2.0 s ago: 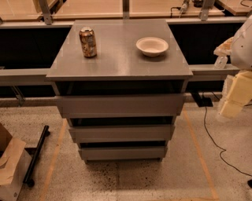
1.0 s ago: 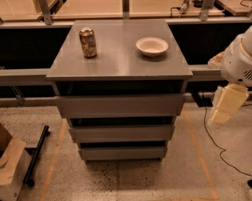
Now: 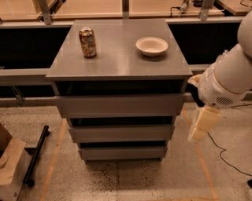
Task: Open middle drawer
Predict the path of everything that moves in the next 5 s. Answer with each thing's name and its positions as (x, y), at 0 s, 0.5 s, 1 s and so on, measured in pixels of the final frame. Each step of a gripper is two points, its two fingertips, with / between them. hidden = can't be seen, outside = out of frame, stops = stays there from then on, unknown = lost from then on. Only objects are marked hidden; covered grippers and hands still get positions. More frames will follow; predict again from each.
robot gripper: (192, 140)/(189, 81) (188, 143)/(186, 87) (183, 146)/(183, 93) (175, 149)/(178, 99) (167, 151)/(171, 105) (162, 153)/(167, 110) (161, 154)/(167, 113) (156, 156)/(161, 117) (154, 156)/(159, 119) (152, 154)/(158, 120) (150, 153)/(157, 119)

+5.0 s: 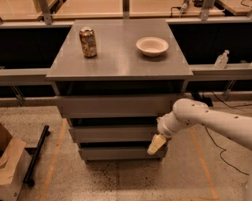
gray drawer: (122, 130) (122, 130) (122, 130) (122, 130) (122, 130) (122, 131) (122, 132) (122, 136) (122, 136) (122, 138) (122, 140)
robot gripper: (150, 153)/(157, 119) (146, 150)/(153, 118) (144, 148)/(151, 117) (142, 147)/(150, 119) (139, 147)/(148, 122) (140, 149)/(149, 123) (141, 153)/(149, 125) (140, 158)/(149, 130) (140, 157)/(149, 131) (142, 151)/(147, 137) (142, 151)/(145, 139)

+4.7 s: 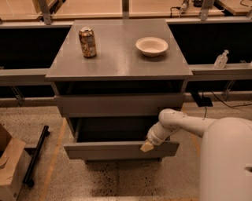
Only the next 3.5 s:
gray drawer: (122, 139) (122, 140) (122, 141) (122, 145) (122, 155) stops
robot gripper: (143, 150)/(146, 138) (142, 151)/(145, 139) (141, 156)/(146, 141) (141, 166)/(148, 147) (143, 180)/(151, 157) (141, 180)/(150, 156) (141, 180)/(149, 152) (141, 181)/(149, 149)

